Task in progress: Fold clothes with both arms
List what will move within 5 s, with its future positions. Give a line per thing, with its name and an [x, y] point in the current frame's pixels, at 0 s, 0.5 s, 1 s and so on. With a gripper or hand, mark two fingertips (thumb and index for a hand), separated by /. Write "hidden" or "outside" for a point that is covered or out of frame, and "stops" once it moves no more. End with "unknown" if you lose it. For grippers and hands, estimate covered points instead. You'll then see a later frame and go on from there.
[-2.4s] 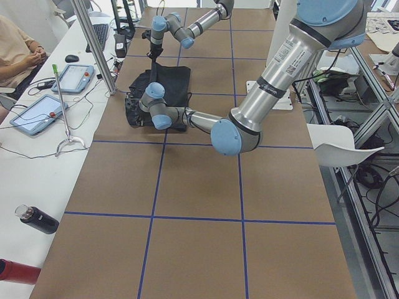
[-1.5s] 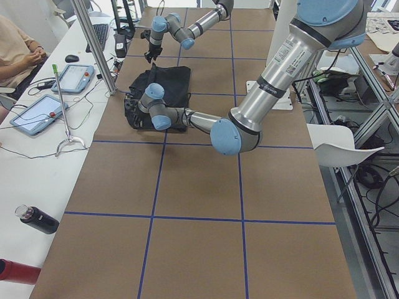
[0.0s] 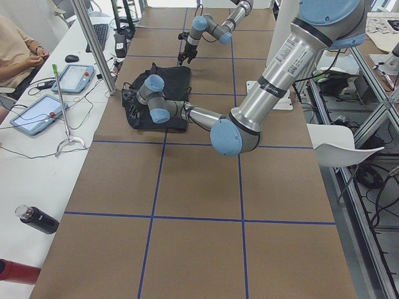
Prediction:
black garment: [160, 98] [160, 98] [160, 98] [161, 98] [163, 97] [182, 89] [193, 85] [195, 86] stops
human hand on the left: [41, 57]/[44, 60] [40, 56]/[44, 59] [40, 56]/[44, 59] [40, 57]/[44, 60] [40, 58]/[44, 60] [39, 55]/[42, 57] [38, 53]/[42, 56] outside outside [31, 42]/[37, 45] [33, 47]/[38, 49]
robot's left gripper: [131, 117]/[131, 111] [132, 117]/[131, 112] [131, 116]/[131, 111] [132, 116]/[131, 111] [132, 116]/[132, 110] [133, 114]/[132, 108] [139, 107]/[139, 101] [156, 100]/[156, 94] [178, 108]/[176, 102] [188, 117]/[186, 111] [191, 121]/[189, 115]
robot's right gripper: [181, 65]/[188, 63] [183, 68]/[190, 66] [184, 70]/[190, 68] [186, 70]/[186, 70] [189, 67]/[190, 67] [212, 60]/[212, 60] [237, 63]/[237, 63] [232, 62]/[236, 58] [210, 54]/[219, 50] [201, 55]/[211, 51] [201, 56]/[210, 52]

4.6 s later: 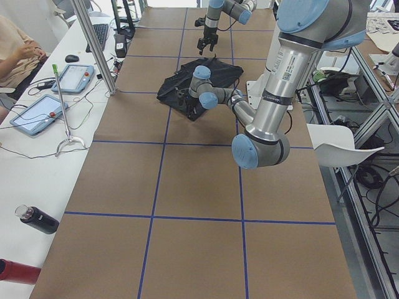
black garment: [198, 86] [198, 86] [198, 86] [198, 86] [198, 86] [191, 88] [183, 91] [176, 94] stops
human hand on the left: [31, 42]/[37, 45] [33, 47]/[38, 50] [36, 52]/[40, 55] [38, 57]/[42, 60] [39, 58]/[42, 60] [38, 58]/[42, 60] stops
robot's left gripper: [189, 118]/[187, 112] [192, 121]/[189, 116] [194, 122]/[191, 117] [194, 121]/[193, 118] [193, 118]/[193, 118] [181, 116]/[181, 116] [148, 113]/[148, 113] [128, 102]/[128, 102] [126, 99]/[126, 98] [125, 105]/[126, 96] [132, 113]/[133, 104]
robot's right gripper: [201, 55]/[211, 52] [201, 56]/[210, 52] [200, 56]/[210, 53] [200, 56]/[210, 52] [200, 56]/[210, 53] [200, 56]/[210, 52] [197, 55]/[206, 52] [195, 55]/[205, 52] [194, 60]/[204, 58] [209, 73]/[215, 68] [221, 82]/[220, 77]

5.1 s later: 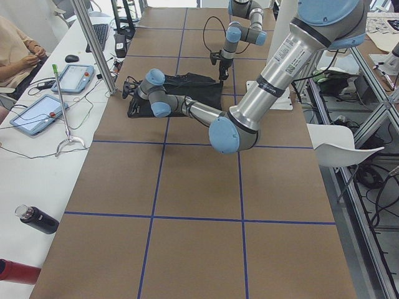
black garment: [176, 96] [176, 96] [176, 96] [176, 96] [176, 96] [176, 96] [176, 96] [180, 95] [183, 94] stops
human hand on the left: [36, 57]/[39, 60] [35, 57]/[39, 60] [35, 58]/[39, 60] [34, 63]/[38, 66] [21, 78]/[24, 83] [12, 88]/[14, 93] [10, 93]/[13, 98] [11, 94]/[14, 98] [11, 94]/[15, 98] [13, 95]/[17, 98] [15, 96]/[19, 99]
robot's right gripper: [221, 83]/[220, 79] [221, 84]/[219, 81] [220, 85]/[218, 82] [219, 84]/[219, 83] [220, 85]/[218, 82] [221, 86]/[218, 82] [219, 83]/[218, 83] [219, 76]/[219, 76] [226, 77]/[226, 77] [224, 78]/[223, 74] [220, 79]/[224, 72]

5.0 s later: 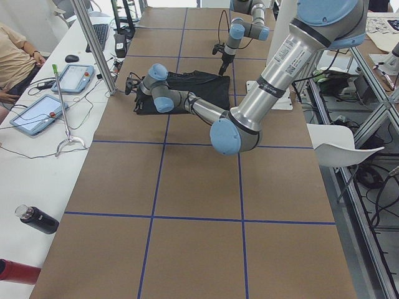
human hand on the left: [15, 97]/[19, 99] [11, 86]/[13, 90] outside outside outside outside outside outside [12, 90]/[17, 93] [13, 90]/[18, 93] [15, 90]/[20, 92]
human hand on the right: [39, 60]/[42, 65] [34, 62]/[37, 66] outside outside outside outside outside outside [22, 67]/[24, 73] [21, 77]/[20, 83] [20, 82]/[17, 87]
robot's left gripper: [135, 111]/[136, 102] [135, 111]/[136, 102] [135, 109]/[136, 100] [135, 108]/[136, 99] [135, 108]/[136, 99] [137, 106]/[138, 97] [162, 96]/[162, 85] [203, 102]/[200, 91] [225, 108]/[221, 99] [231, 112]/[227, 104] [231, 112]/[229, 105]
robot's right gripper: [220, 79]/[224, 72] [217, 78]/[224, 74] [216, 79]/[223, 75] [215, 81]/[222, 78] [218, 81]/[219, 80] [218, 79]/[219, 79] stops

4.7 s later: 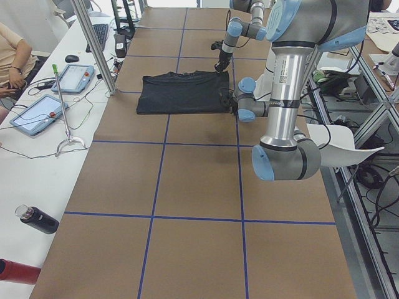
black garment: [184, 93] [184, 93] [184, 93] [184, 93] [184, 93] [184, 93] [187, 91] [187, 91] [181, 91] [175, 92] [170, 93]
human hand on the left: [14, 90]/[19, 93] [16, 89]/[21, 92] [19, 88]/[24, 90] [14, 78]/[19, 80] outside outside outside [31, 72]/[36, 73] stops
human hand on the right: [21, 83]/[18, 88] [19, 81]/[17, 86] [18, 78]/[16, 83] [16, 72]/[13, 77] outside outside outside [29, 65]/[28, 70] outside outside outside
robot's left gripper: [232, 112]/[228, 105] [231, 112]/[229, 105] [232, 111]/[229, 104] [232, 109]/[229, 103] [231, 107]/[230, 106] [231, 103]/[231, 103] [233, 97]/[233, 97] [235, 80]/[235, 80] [207, 72]/[207, 72] [173, 85]/[173, 85] [148, 100]/[148, 100]
robot's right gripper: [218, 76]/[219, 76] [218, 76]/[219, 76] [218, 76]/[219, 76] [218, 76]/[219, 76] [218, 76]/[219, 76] [218, 76]/[219, 76] [219, 72]/[219, 72] [217, 61]/[217, 61] [197, 55]/[198, 55] [176, 63]/[176, 63] [157, 73]/[159, 73]

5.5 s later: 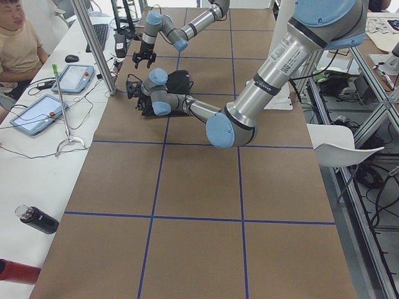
human hand on the left: [34, 71]/[39, 72] [34, 71]/[39, 72] [34, 71]/[39, 72] [34, 70]/[39, 71] [34, 69]/[40, 69] [35, 68]/[41, 68] [36, 67]/[42, 67] [39, 62]/[44, 63] [42, 57]/[47, 59] stops
human hand on the right: [45, 61]/[46, 65] [44, 61]/[45, 65] [44, 61]/[45, 65] [45, 58]/[46, 63] [49, 53]/[49, 58] [49, 52]/[49, 57] [49, 52]/[49, 57] [48, 53]/[48, 57] stops
robot's left gripper: [137, 107]/[136, 97] [138, 105]/[138, 90] [142, 109]/[143, 93] [144, 114]/[147, 98] [146, 113]/[148, 98] [147, 114]/[149, 98] [147, 115]/[149, 99] [147, 115]/[150, 100] [147, 120]/[152, 106] [144, 141]/[154, 127] [154, 170]/[166, 155]
robot's right gripper: [137, 69]/[148, 68] [147, 76]/[157, 75] [160, 88]/[162, 88] [165, 97]/[165, 97] [156, 96]/[156, 96] [146, 88]/[146, 88] [144, 83]/[144, 83] [149, 72]/[149, 72] [156, 46]/[156, 46] [167, 20]/[169, 16] [190, 8]/[189, 3]

